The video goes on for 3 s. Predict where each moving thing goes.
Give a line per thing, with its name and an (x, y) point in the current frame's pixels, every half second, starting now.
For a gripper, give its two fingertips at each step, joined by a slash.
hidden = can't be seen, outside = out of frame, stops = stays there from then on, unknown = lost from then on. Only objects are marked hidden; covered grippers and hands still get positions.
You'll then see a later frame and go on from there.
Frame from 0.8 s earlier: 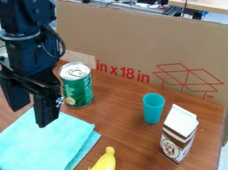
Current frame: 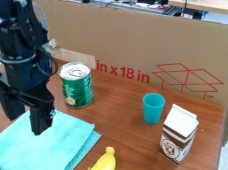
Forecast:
folded turquoise cloth: (42, 143) (35, 136) (28, 129) (21, 122) (14, 116) (8, 111) (4, 107)
black robot gripper: (12, 119)/(37, 134) (9, 119)/(32, 132) (5, 118)/(27, 129) (1, 118)/(22, 127) (0, 108)/(16, 116) (0, 95)/(8, 103) (0, 88)/(4, 95)

